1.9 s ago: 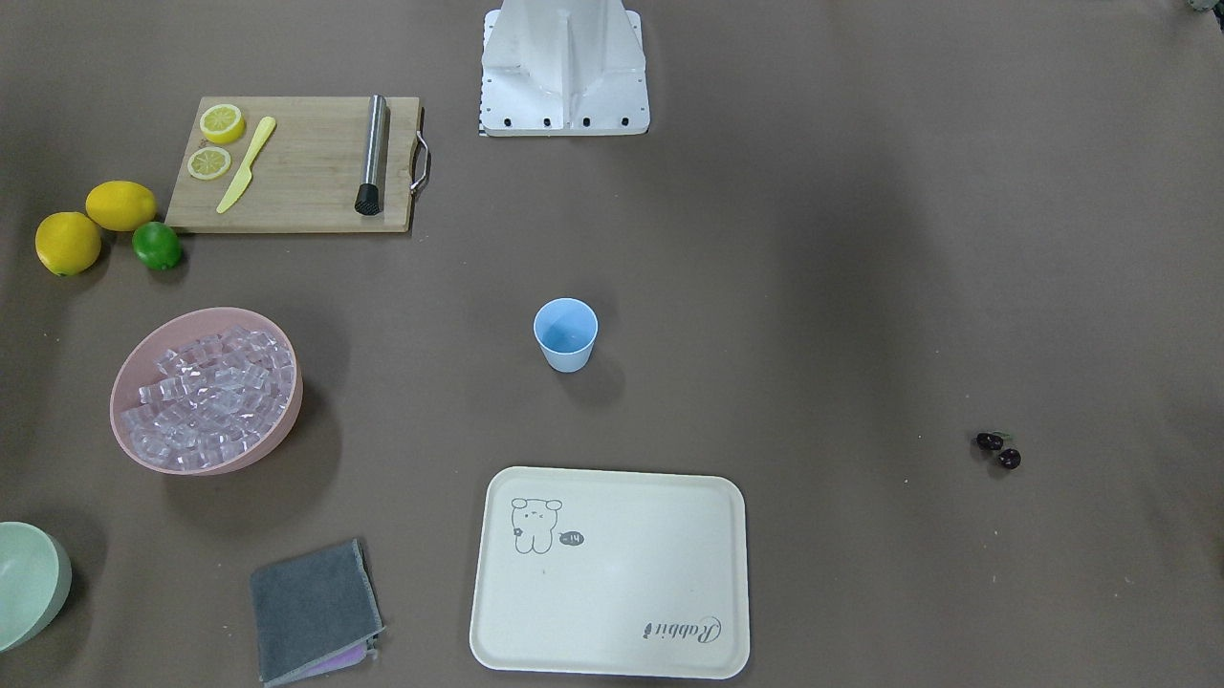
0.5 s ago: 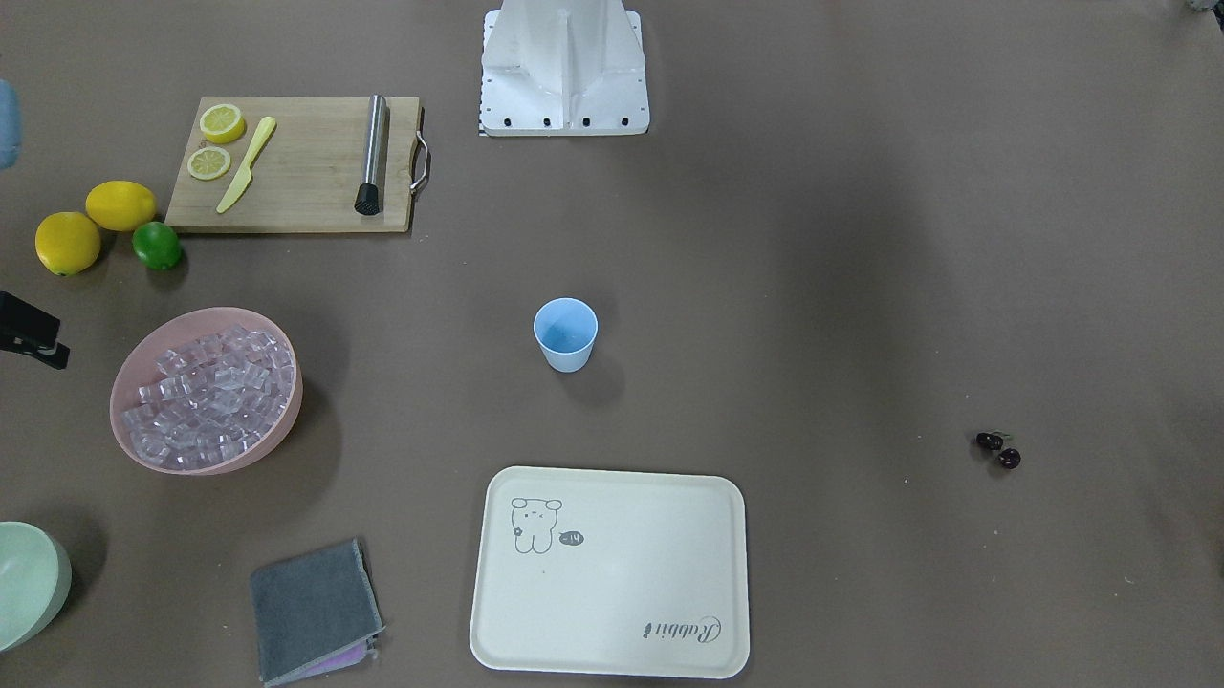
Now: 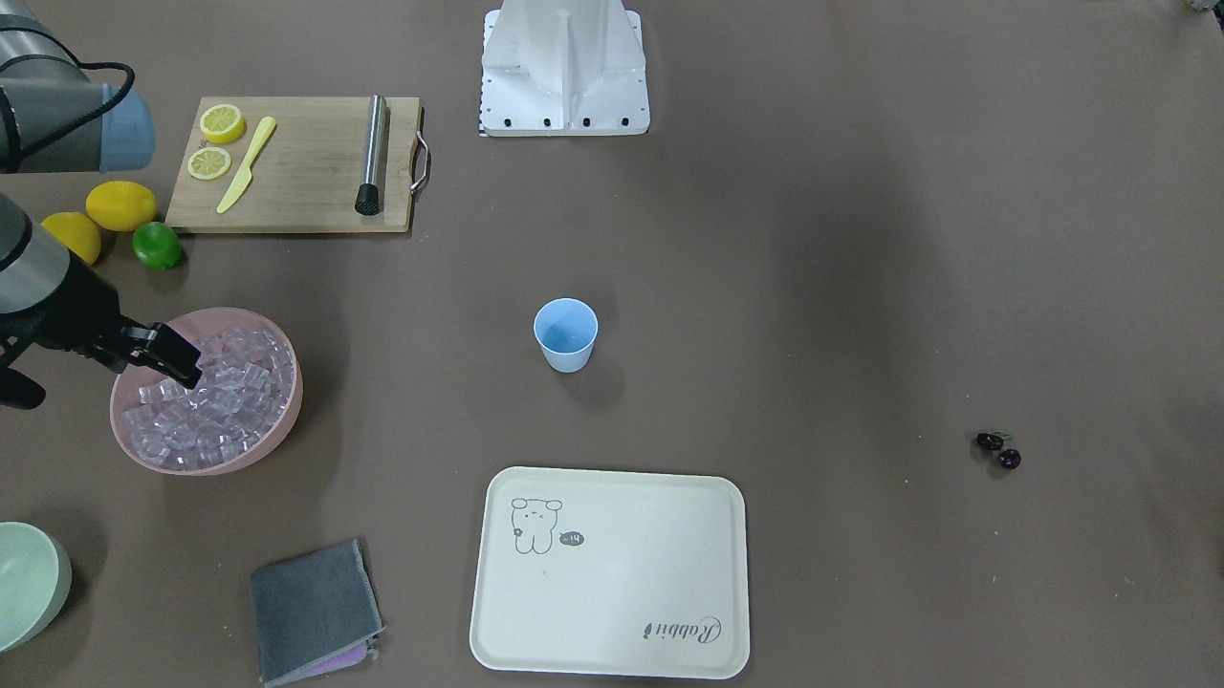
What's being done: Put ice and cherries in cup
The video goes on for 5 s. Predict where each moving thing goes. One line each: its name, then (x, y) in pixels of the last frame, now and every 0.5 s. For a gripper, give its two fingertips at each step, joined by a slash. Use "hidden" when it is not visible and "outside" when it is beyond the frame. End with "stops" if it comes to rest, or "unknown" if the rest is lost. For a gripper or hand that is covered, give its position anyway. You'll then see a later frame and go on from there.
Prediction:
clear ice cube: (254, 378) (254, 378) (254, 378) (254, 378) (253, 378) (246, 376) (239, 375) (335, 354) (472, 319) (521, 325) (562, 331)
robot's right gripper: (192, 379)/(125, 365) (244, 385)/(190, 368) (257, 381)/(221, 368) (262, 380)/(231, 368) (262, 378)/(237, 369) (262, 376)/(245, 370) (250, 377)/(233, 372) (332, 361)/(314, 356) (512, 311)/(496, 305) (573, 308)/(556, 304) (582, 306)/(537, 296)

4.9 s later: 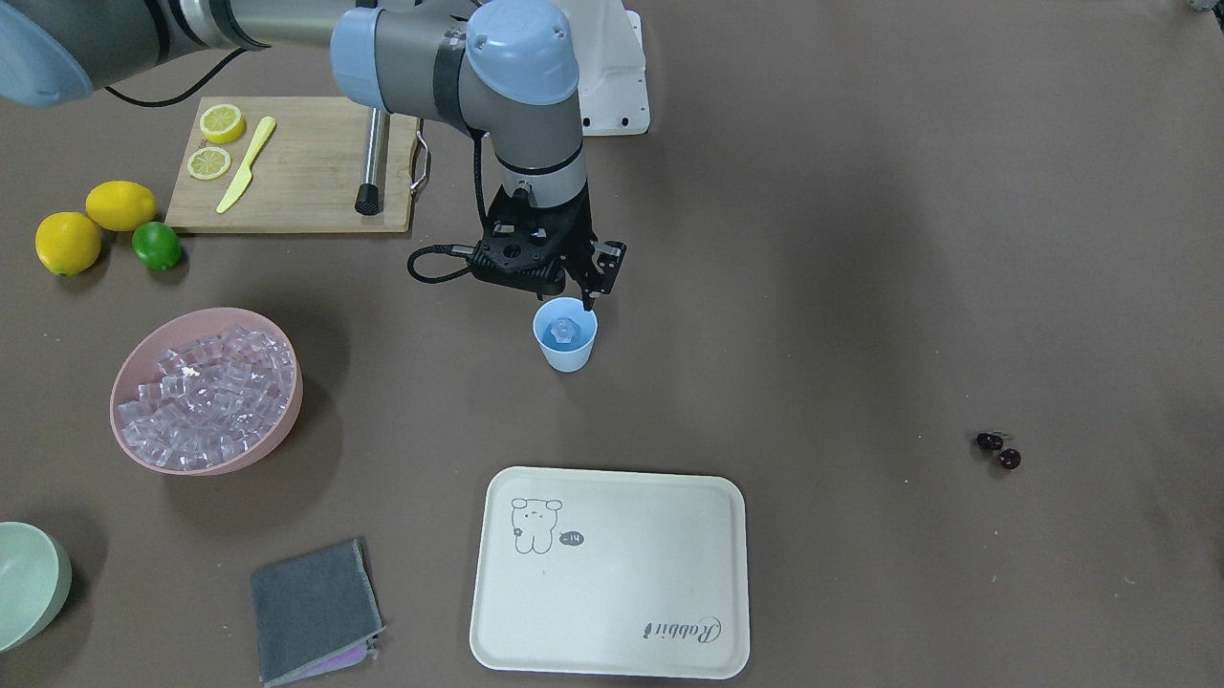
clear ice cube: (228, 382) (228, 382) (228, 382) (228, 382) (228, 382) (228, 382) (276, 365) (367, 333) (490, 311) (544, 321) (570, 335)
robot's right gripper: (584, 306)/(544, 297) (490, 319)/(416, 307) (292, 356)/(212, 347) (263, 368)/(184, 359) (256, 375)/(197, 368) (246, 376)/(216, 373) (247, 378)/(224, 376) (348, 338)/(324, 335) (508, 305)/(486, 301) (571, 313)/(550, 309) (552, 308)/(503, 299)

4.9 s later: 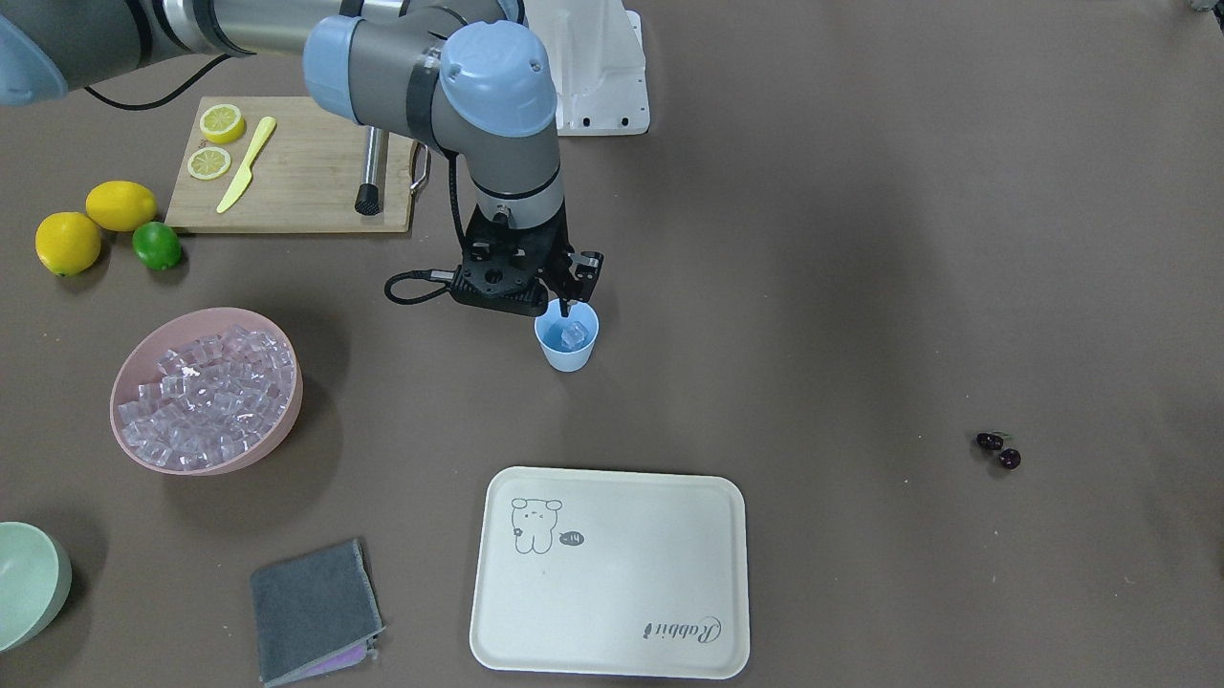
robot's right gripper: (559, 312)/(520, 304) (407, 329)/(329, 316) (234, 366)/(148, 354) (209, 377)/(128, 366) (212, 388)/(147, 381) (215, 386)/(158, 380) (205, 384)/(166, 381) (189, 386)/(162, 384) (195, 385)/(167, 384) stops

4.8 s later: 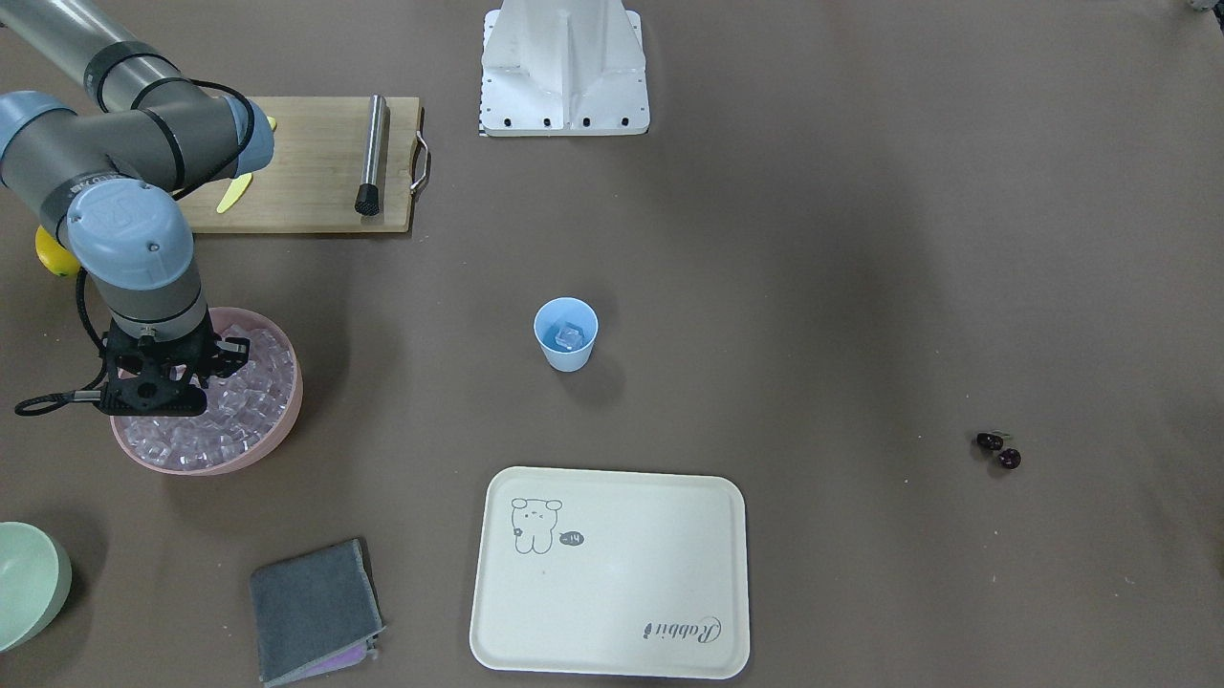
clear ice cube: hidden hidden (199, 385) (207, 367) (352, 355) (499, 342) (566, 338) stops
robot's left gripper: outside outside outside outside outside outside outside outside outside (1214, 381)/(1125, 369) (1166, 371)/(1089, 368)
robot's right gripper: (205, 380)/(175, 379) (198, 382)/(169, 382) (189, 383)/(168, 383) (221, 366)/(199, 365) (434, 340)/(414, 336) (575, 333)/(556, 330) (583, 328)/(560, 325) (572, 298)/(499, 293) (352, 315)/(264, 316) (37, 320)/outside outside

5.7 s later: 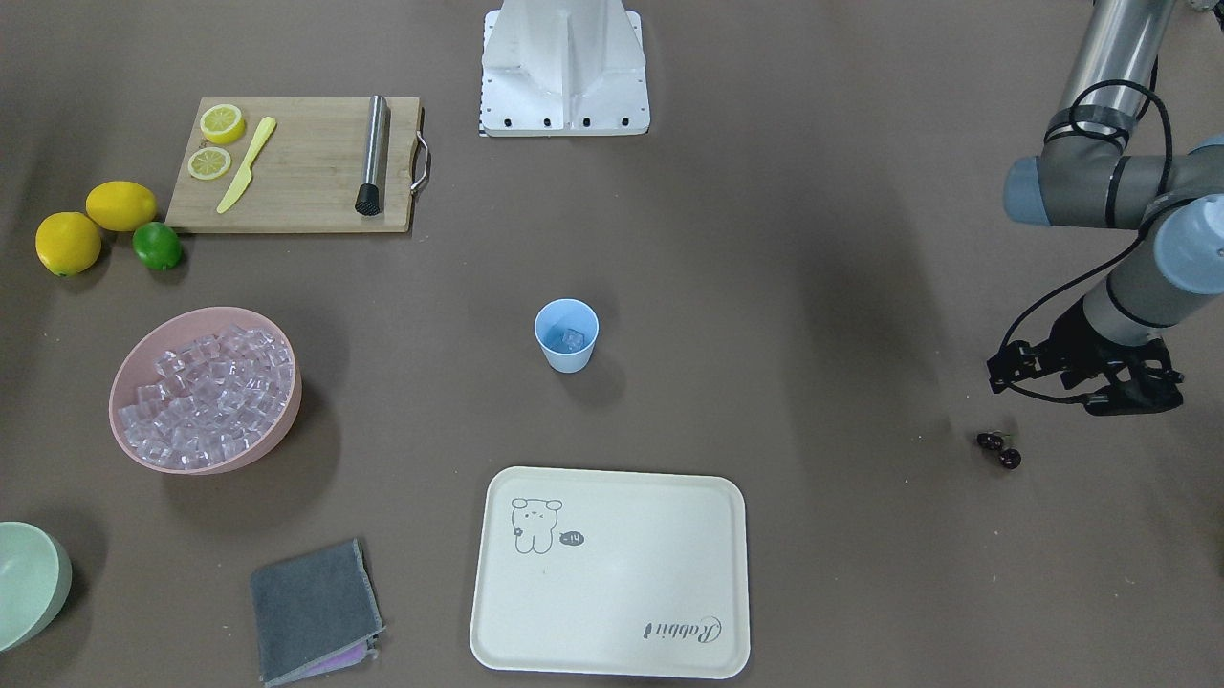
pair of dark cherries: (998, 449) (998, 449) (998, 450) (988, 460) (979, 470) (922, 466) (774, 437) (628, 383) (578, 327) (576, 332) (574, 336)
robot's left gripper: (1065, 385)/(998, 387) (1031, 424)/(964, 426) (1043, 455)/(982, 458) (1029, 458)/(990, 460) (1029, 468)/(1008, 469) (970, 473)/(948, 479) (812, 442)/(792, 453) (665, 376)/(646, 390) (608, 311)/(589, 323) (608, 286)/(573, 307) (704, 269)/(644, 299)

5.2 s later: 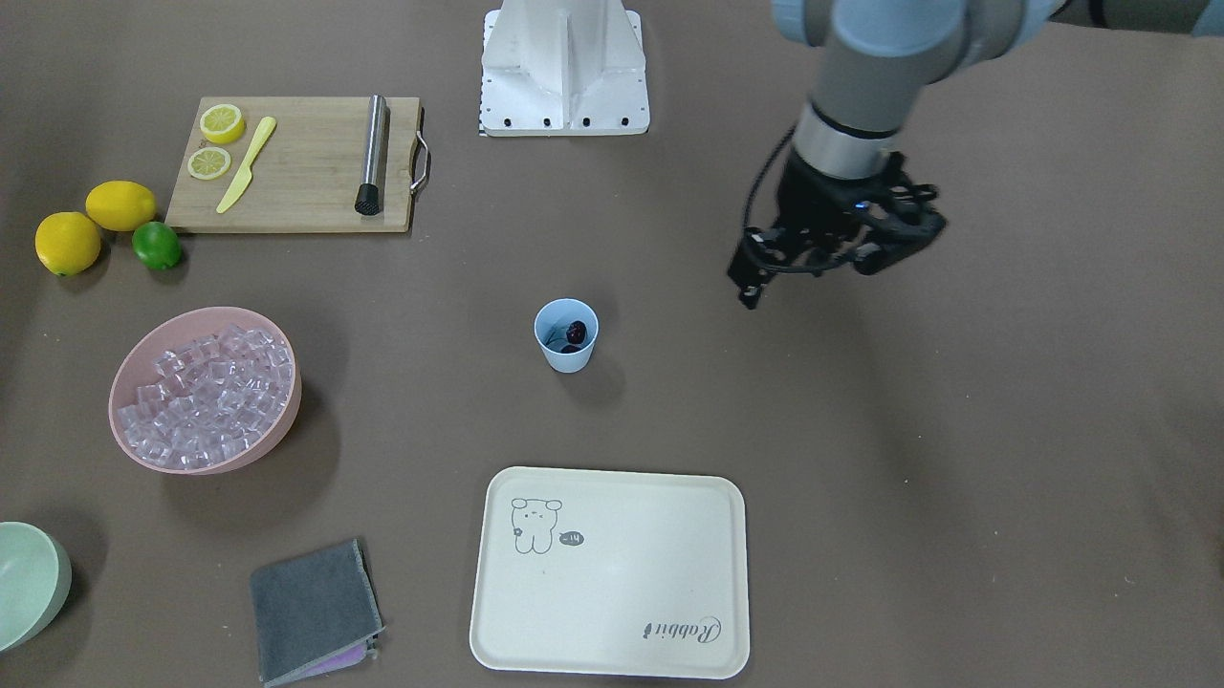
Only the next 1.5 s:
robot's left gripper: (811, 275)/(749, 304) (1179, 311)/(1106, 331) outside outside

